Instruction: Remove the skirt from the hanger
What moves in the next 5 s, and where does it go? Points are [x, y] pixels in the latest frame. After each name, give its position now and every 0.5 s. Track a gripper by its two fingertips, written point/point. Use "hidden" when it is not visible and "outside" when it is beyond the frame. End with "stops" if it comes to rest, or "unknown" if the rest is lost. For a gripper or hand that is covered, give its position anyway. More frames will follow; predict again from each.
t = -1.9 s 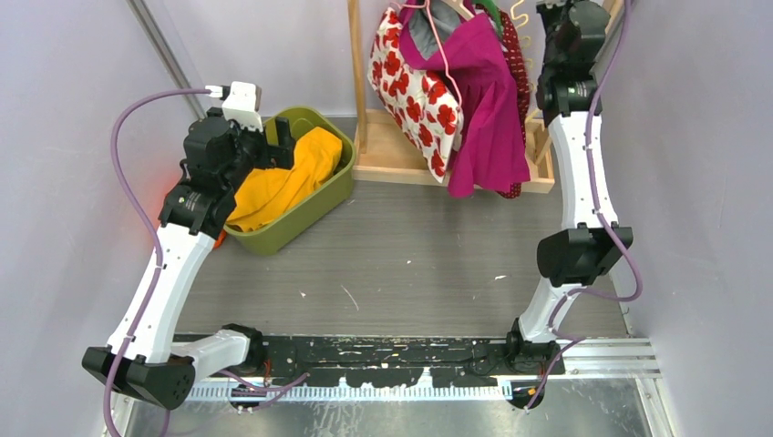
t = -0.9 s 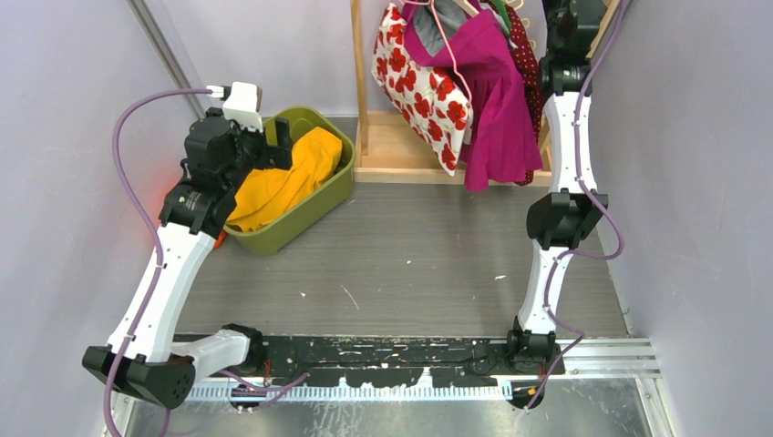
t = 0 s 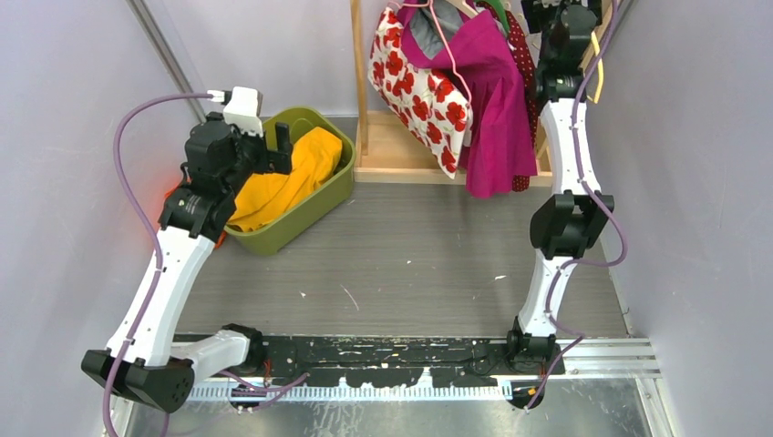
red polka-dot skirt: [513, 94] [525, 92] [526, 92] [524, 91] [520, 89] [505, 87] [488, 81] [495, 81] [505, 93] [520, 122] [516, 142]
green hanger: [498, 19] [505, 21] [507, 21] [505, 19] [501, 16] [492, 16] [483, 19] [490, 19] [501, 28] [523, 55] [534, 82]
magenta pleated skirt: [481, 89] [484, 88] [484, 88] [484, 88] [482, 87] [468, 89] [455, 92] [463, 92] stops
robot's left gripper: [249, 137]/[291, 144] [243, 142]/[287, 148] [242, 144]/[286, 150] [241, 144]/[285, 150] [244, 144]/[287, 151] [241, 145]/[284, 152] [239, 148]/[283, 154] [234, 148]/[279, 154] [233, 148]/[278, 154] [240, 151]/[284, 158] [250, 151]/[292, 160]
robot's right gripper: outside outside outside [494, 8]/[518, 2] [490, 3]/outside [475, 18]/[494, 12] [476, 26]/[478, 26] [479, 22]/[481, 21] [499, 8]/[502, 7] [515, 83]/[518, 82] [581, 88]/[585, 87]

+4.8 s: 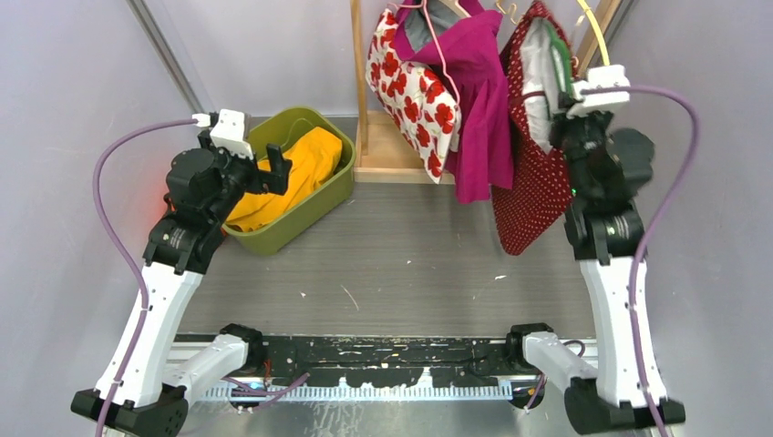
red polka-dot skirt: [535, 135] [475, 158] [414, 181] [385, 214] [400, 192] [394, 186] [393, 187] [390, 188] [408, 188] [431, 208] [432, 208]
green hanger: [557, 75] [486, 98] [415, 120] [373, 165] [374, 148] [374, 141] [374, 140] [374, 135] [377, 135] [392, 140] [376, 131]
magenta pleated skirt: [465, 92] [466, 91] [467, 89] [482, 88] stops
robot's left gripper: [248, 151]/[290, 160] [243, 139]/[286, 149] [225, 107]/[273, 119] [260, 86]/[302, 97] [270, 109]/[309, 123] [289, 117]/[324, 130] [320, 124]/[322, 125] [304, 98]/[305, 98] [314, 104]/[315, 105] [339, 117]/[340, 117] [353, 125]/[353, 125]
robot's right gripper: [561, 92]/[565, 91] [545, 86]/[549, 85] [447, 124]/[448, 122] [396, 165]/[397, 163] [395, 147]/[396, 145] [394, 140]/[396, 138] [395, 143]/[396, 141] [400, 145]/[401, 143] [410, 149]/[412, 147] [422, 158]/[423, 155] [429, 156]/[431, 154]

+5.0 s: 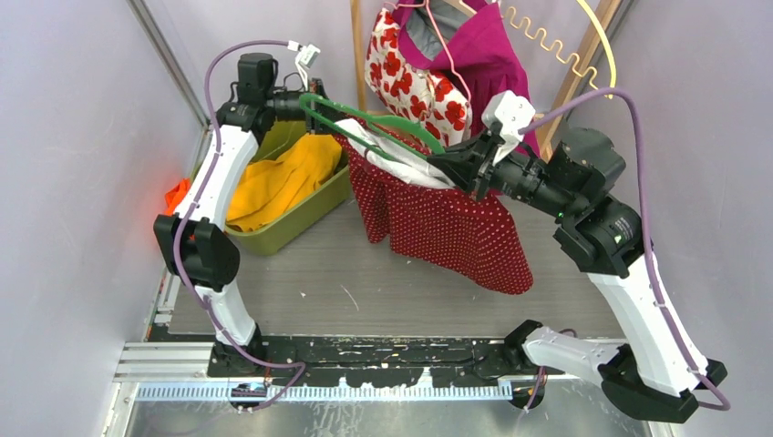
red polka-dot skirt: [432, 208] [414, 203] [316, 183] [288, 147] [234, 101] [183, 118] [262, 144] [280, 146] [290, 154] [291, 171] [290, 171]
green hanger: [374, 130] [392, 59] [433, 52] [479, 63] [493, 72] [479, 82] [476, 82] [486, 82] [505, 79] [539, 73] [548, 77]
robot's left gripper: [353, 125]/[353, 126] [342, 133]/[342, 133] [310, 105]/[310, 105] [250, 10]/[251, 10] [138, 1]/[139, 1] [161, 11]/[162, 10] [275, 63]/[275, 63] [292, 96]/[293, 96] [251, 87]/[252, 87] [252, 139]/[278, 142] [234, 104]/[269, 107]
robot's right gripper: [429, 156]/[431, 154] [422, 91]/[424, 89] [434, 36]/[437, 34] [490, 67]/[494, 66] [496, 79]/[500, 78] [485, 89]/[488, 88] [480, 94]/[484, 93] [495, 94]/[498, 94] [506, 93]/[509, 93] [540, 80]/[544, 80] [544, 81]/[548, 81]

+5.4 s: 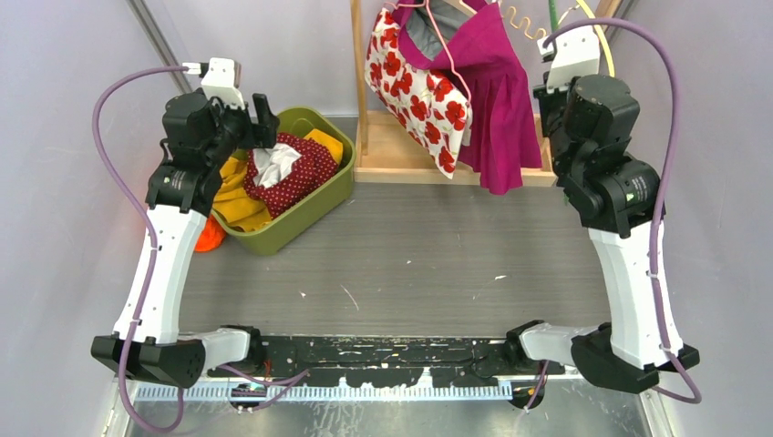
green hanger: [558, 89] [538, 82] [546, 61] [532, 49] [536, 37] [539, 28] [536, 32] [533, 34] [532, 32] [539, 30] [549, 29]
robot's left gripper: [244, 115]/[278, 118] [238, 115]/[273, 118] [234, 115]/[269, 118] [230, 117]/[266, 120] [220, 121]/[257, 124] [218, 122]/[255, 125] [221, 126]/[257, 129] [225, 130]/[261, 133] [226, 133]/[261, 136] [224, 131]/[259, 135] [218, 130]/[260, 134]
robot's right gripper: [561, 95]/[565, 94] [541, 79]/[544, 78] [551, 54]/[554, 54] [537, 37]/[539, 37] [539, 11]/[541, 11] [538, 1]/[540, 1] [538, 10]/[541, 10] [532, 24]/[534, 23] [522, 52]/[535, 51] [540, 48]/[559, 46] [556, 46]/[585, 41]

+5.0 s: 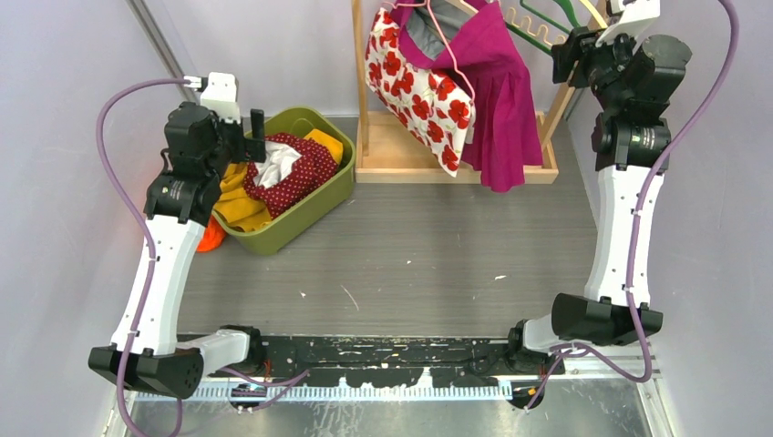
green hanger: [550, 29] [557, 35] [577, 39] [571, 40] [566, 41] stops
magenta pleated skirt: [481, 87] [483, 87] [483, 87] [484, 84] [485, 79] [480, 83] [480, 85] [473, 81] [456, 80] [462, 84] [469, 88]
white skirt with red flowers: [420, 92] [420, 92] [420, 92] [420, 91] [419, 91] [418, 91] [419, 91] [413, 88] [405, 85] [410, 91] [414, 97]
robot's left gripper: [218, 130]/[261, 134] [224, 134]/[269, 138] [225, 134]/[269, 139] [223, 134]/[268, 139] [228, 135]/[271, 141] stops
robot's right gripper: [554, 47]/[584, 42] [517, 34]/[542, 27] [455, 30]/[476, 20] [451, 24]/[472, 15] [451, 28]/[473, 19] [451, 26]/[475, 14] [451, 34]/[486, 16] [466, 28]/[496, 14] [463, 36]/[468, 34] [467, 42]/[472, 40] [475, 28]/[481, 26]

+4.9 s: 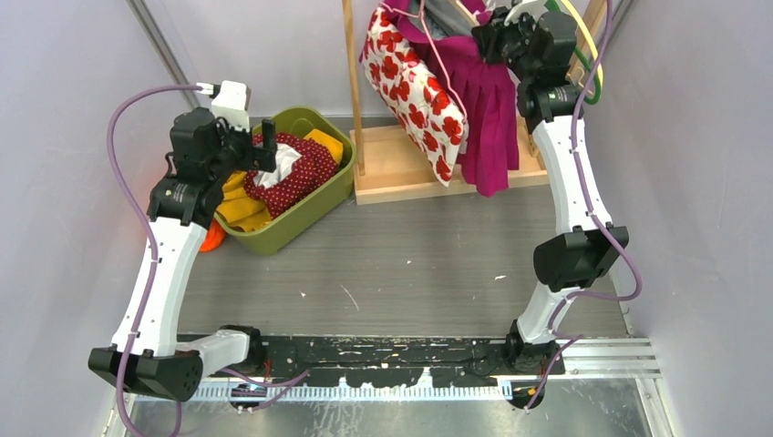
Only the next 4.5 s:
magenta pleated skirt: [467, 87] [485, 94] [502, 101] [495, 95] [488, 90] [468, 87] [458, 86] [458, 87] [458, 88] [469, 96]
wooden hanger: [463, 10] [469, 8] [476, 6] [466, 8] [457, 11] [459, 9] [460, 8] [466, 8] [473, 8] [484, 13]
robot's right gripper: [475, 28]/[481, 27] [482, 25]/[489, 23] outside [478, 19]/[514, 5] [462, 2]/outside [455, 21]/[482, 10] [463, 21]/[466, 21] [467, 22]/[470, 21] [475, 14]/[477, 14] [489, 15]/[492, 15]

